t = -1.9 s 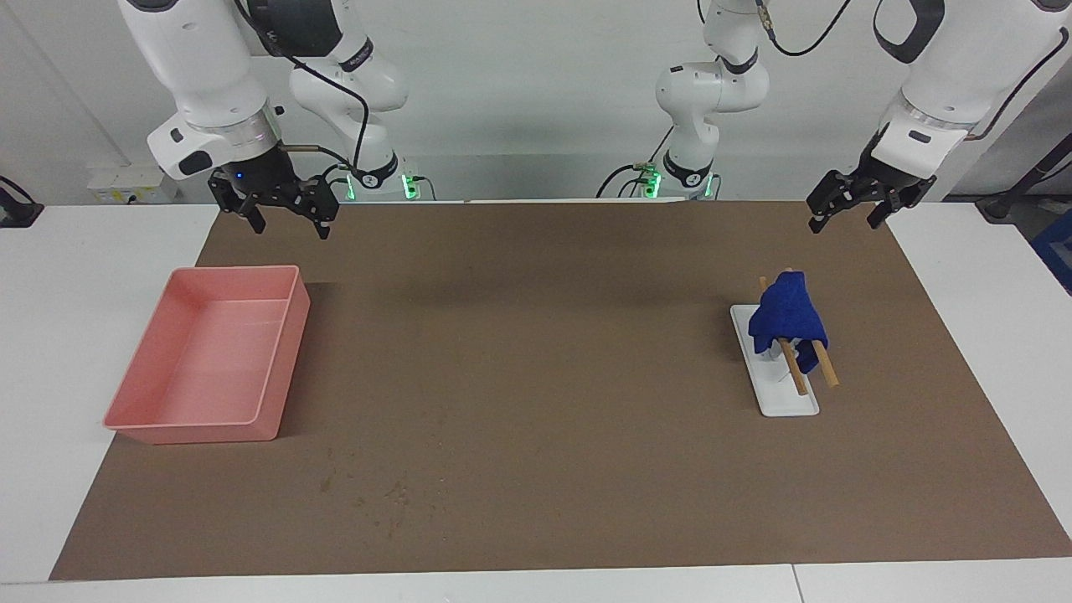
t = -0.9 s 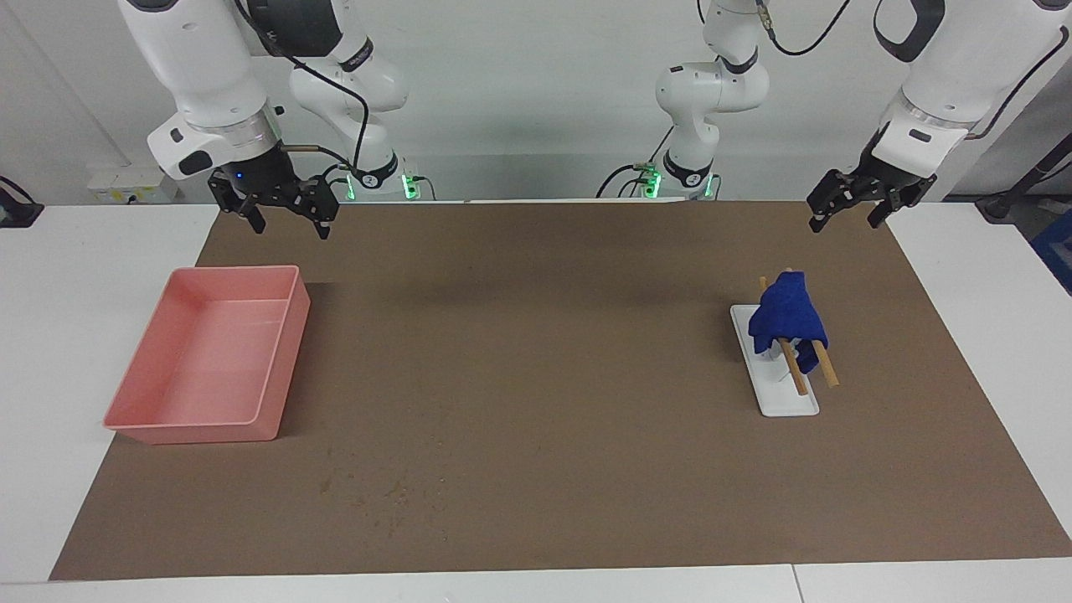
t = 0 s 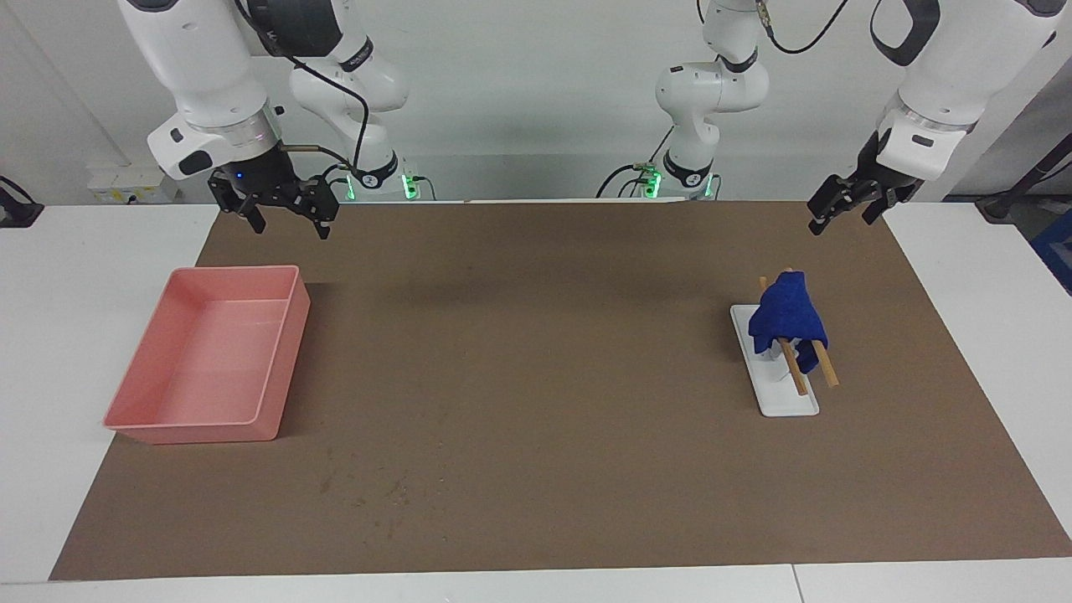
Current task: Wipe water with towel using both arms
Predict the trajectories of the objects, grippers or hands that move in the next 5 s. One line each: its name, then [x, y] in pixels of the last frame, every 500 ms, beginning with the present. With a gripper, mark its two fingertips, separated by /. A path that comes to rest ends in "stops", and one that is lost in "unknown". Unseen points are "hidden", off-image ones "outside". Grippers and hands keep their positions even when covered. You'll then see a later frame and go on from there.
blue towel: [787, 318] [787, 318] [787, 318] [787, 320] [787, 320] [788, 313] [788, 294] [764, 282] [738, 273] [681, 268] [620, 261]
robot's left gripper: [812, 246]/[858, 234] [794, 273]/[838, 261] [773, 286]/[814, 275] [773, 289]/[808, 282] [791, 287]/[799, 286] [793, 279]/[798, 277] [807, 259]/[811, 257] [782, 244]/[785, 240] [743, 235]/[744, 230] [680, 230]/[678, 226] [621, 221]/[617, 216]
robot's right gripper: [263, 228]/[323, 234] [263, 228]/[323, 234] [263, 228]/[323, 234] [263, 228]/[323, 234] [263, 228]/[323, 234] [263, 228]/[323, 234] [263, 228]/[323, 234] [256, 228]/[316, 234] [265, 206]/[320, 214] [378, 201]/[415, 217] [448, 209]/[469, 237]

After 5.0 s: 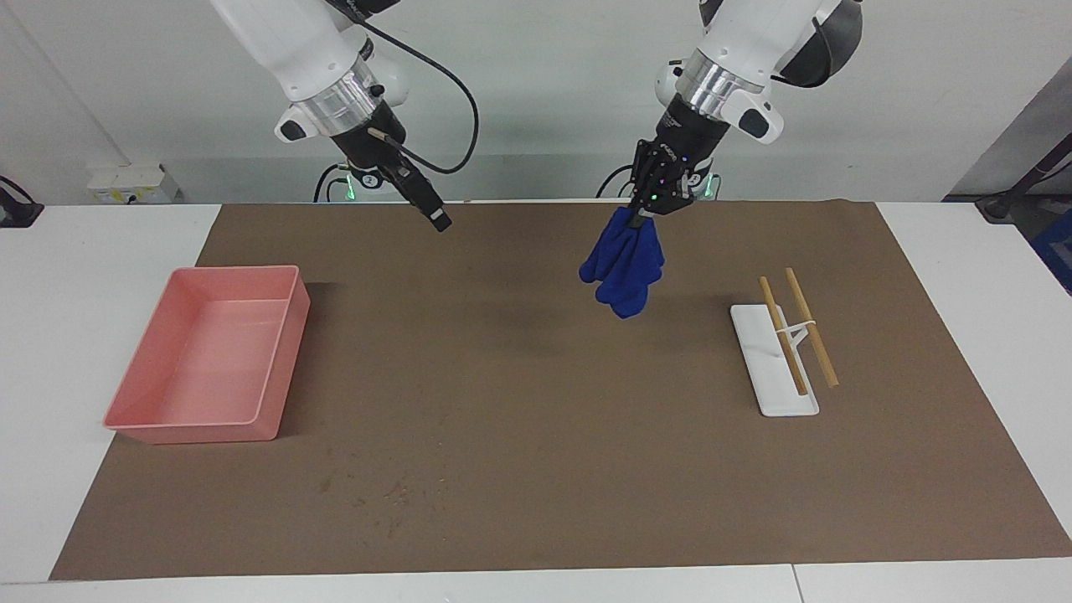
blue towel: [623, 261] [583, 258] [548, 253] [531, 252] [509, 273] [435, 343] [416, 321] [415, 297] [410, 260] [406, 249] [409, 243]
robot's left gripper: [624, 221]/[620, 216] [550, 207]/[545, 202] [541, 210]/[536, 205] [542, 210]/[537, 205] [567, 222]/[534, 194] [630, 244]/[602, 208] [731, 250]/[724, 213] [777, 245]/[798, 219] [805, 233]/[845, 212] [816, 222]/[865, 204] [821, 231]/[871, 214]
robot's right gripper: [442, 208]/[464, 235] [505, 234]/[521, 266] [525, 243]/[537, 267] [526, 257]/[528, 263] [493, 294]/[494, 299] [432, 355]/[435, 359] [419, 323]/[423, 327] [414, 283]/[418, 286] [409, 256]/[413, 259] [402, 239]/[407, 242] [399, 230]/[405, 233]

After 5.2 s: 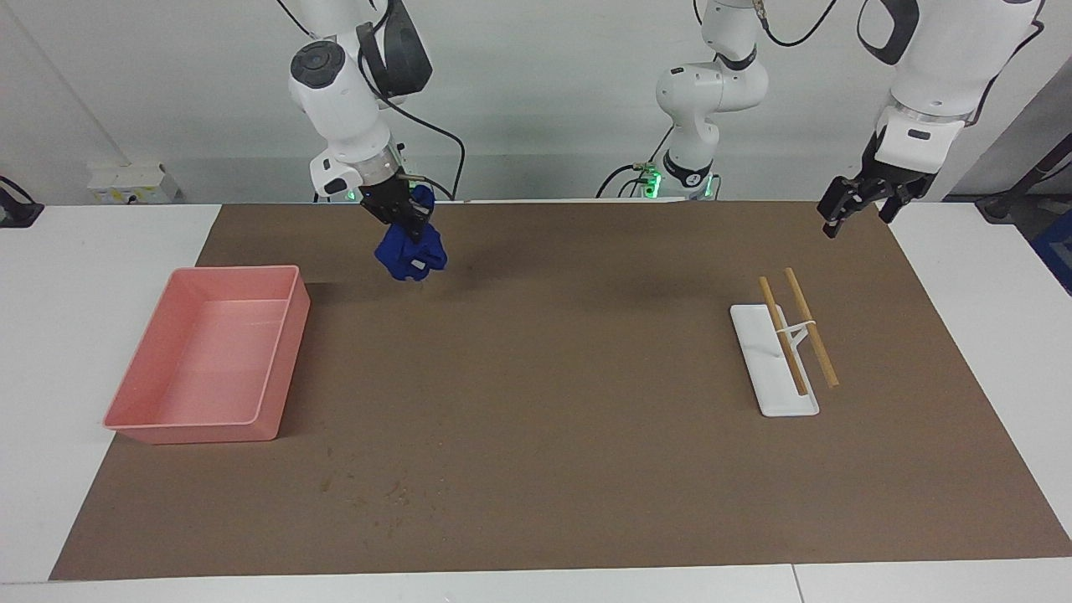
blue towel: [412, 241] [415, 275] [408, 372] [426, 471] [449, 454] [429, 375] [412, 301] [378, 274] [276, 285] [222, 307] [226, 336]
robot's left gripper: [833, 233]/[885, 219] [840, 249]/[890, 236] [826, 238]/[878, 230] [821, 233]/[873, 225] [816, 233]/[866, 226] [800, 234]/[851, 229] stops
robot's right gripper: [409, 237]/[415, 238] [407, 305]/[413, 307] [410, 407]/[416, 409] [425, 470]/[431, 472] [443, 438]/[449, 441] [419, 372]/[425, 374] [408, 296]/[414, 298] [381, 268]/[387, 271] [279, 275]/[286, 277] [204, 299]/[211, 300] [218, 328]/[229, 329]

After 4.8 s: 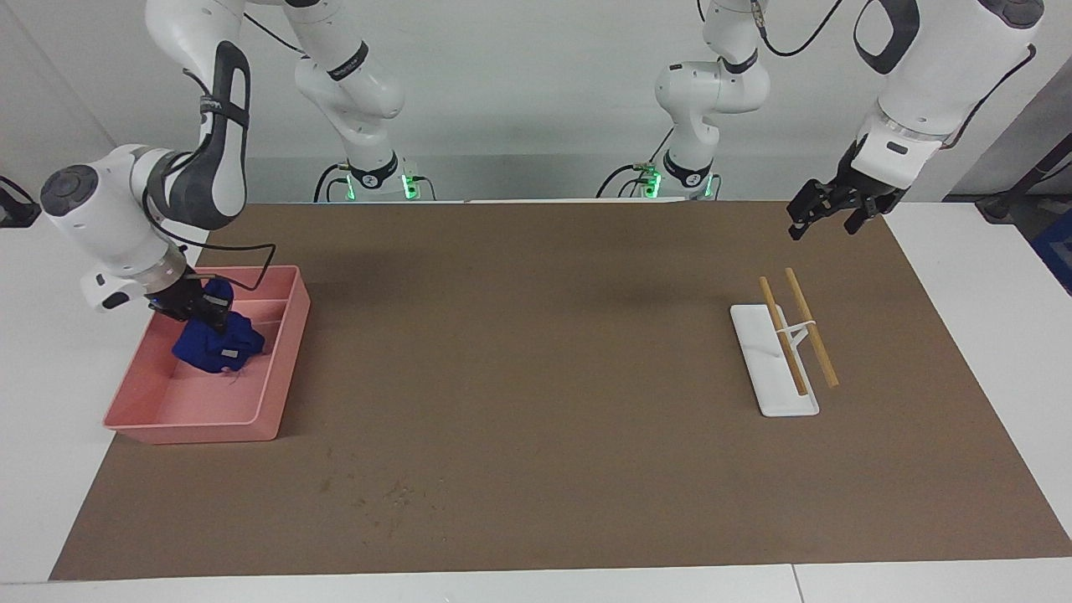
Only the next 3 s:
blue towel: [218, 333] [241, 340] stops
robot's right gripper: [211, 327]/[219, 327] [194, 321]/[232, 323] [220, 279]/[280, 280] [252, 237]/[313, 243] [242, 218]/[302, 226] stops

